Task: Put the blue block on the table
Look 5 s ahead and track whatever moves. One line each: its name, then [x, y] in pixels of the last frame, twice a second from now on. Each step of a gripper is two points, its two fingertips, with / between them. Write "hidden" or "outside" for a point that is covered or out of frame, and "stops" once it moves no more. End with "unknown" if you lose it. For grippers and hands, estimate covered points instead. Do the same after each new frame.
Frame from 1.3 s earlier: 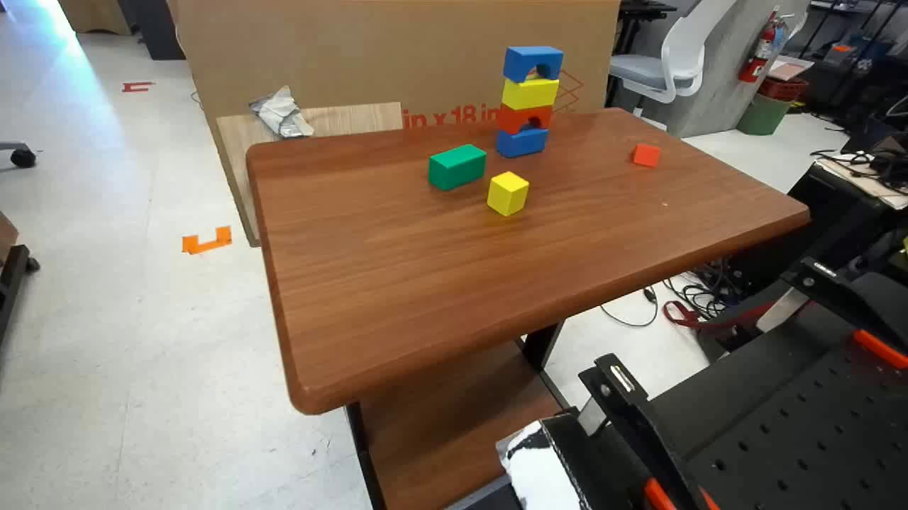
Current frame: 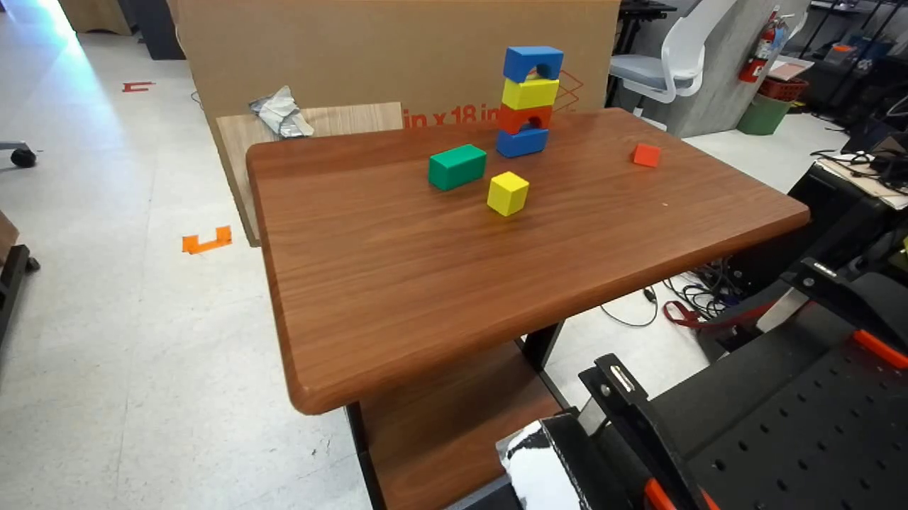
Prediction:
black robot gripper: outside outside outside outside [555, 16]/[620, 11] [541, 23]/[604, 19] [528, 35]/[589, 31] [520, 47]/[578, 43] [512, 59]/[567, 55] [508, 57]/[559, 52] [504, 53]/[550, 47]

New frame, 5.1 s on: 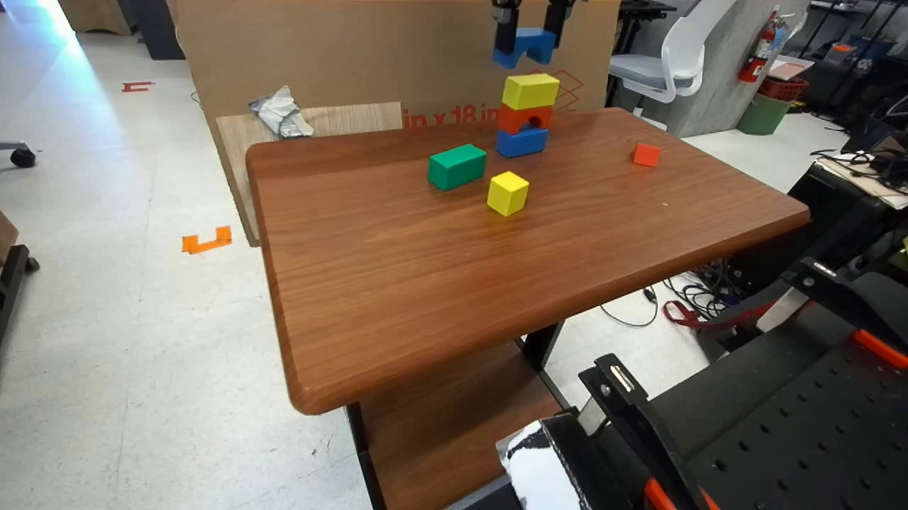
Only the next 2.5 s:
blue arch block: [524, 47] [574, 80] [609, 133] [623, 178] [626, 191] [626, 191]
black robot gripper: [504, 52]/[549, 47] [555, 84]/[600, 78] [592, 139]/[635, 130] [606, 185]/[649, 175] [612, 187]/[663, 172] [614, 177]/[672, 160]

